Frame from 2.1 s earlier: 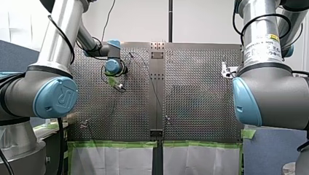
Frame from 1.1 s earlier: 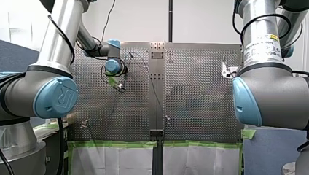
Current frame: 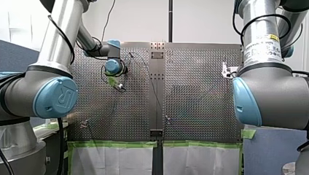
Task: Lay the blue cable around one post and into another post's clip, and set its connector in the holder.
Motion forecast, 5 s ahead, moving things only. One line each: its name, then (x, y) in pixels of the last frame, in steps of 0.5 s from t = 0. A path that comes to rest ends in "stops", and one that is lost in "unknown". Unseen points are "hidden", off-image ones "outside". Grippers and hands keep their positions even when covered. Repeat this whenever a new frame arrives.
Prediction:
robot's left gripper: (125, 70) (125, 70) (125, 70) (125, 70) (125, 70) (125, 70) (126, 71) (126, 68) (127, 70) (123, 63) (123, 55)

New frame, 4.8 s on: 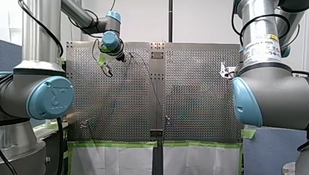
robot's left gripper: (121, 58) (127, 54) (135, 50) (138, 49) (135, 49) (130, 50) (128, 50) (126, 50) (125, 51) stops

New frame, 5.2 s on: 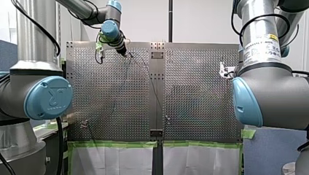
robot's left gripper: (124, 51) (124, 51) (124, 55) (129, 61) (131, 79) (129, 87) (126, 93) (123, 98) (125, 94) (126, 88) (123, 87)

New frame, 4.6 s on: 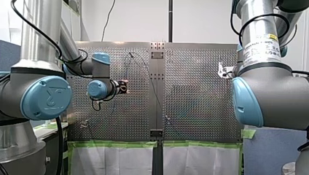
robot's right gripper: (228, 74) (228, 74) (228, 74) (227, 74) (224, 74) (222, 75) (221, 78) (220, 78) (220, 76) (213, 75) (203, 81)

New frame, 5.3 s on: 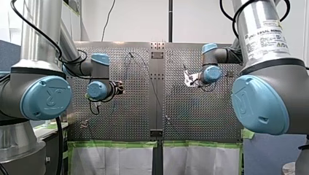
robot's left gripper: (121, 88) (121, 90) (120, 91) (119, 91) (120, 94) (117, 98) stops
robot's right gripper: (198, 82) (190, 87) (181, 91) (176, 92) (176, 93) (170, 96) (169, 98) (172, 99) stops

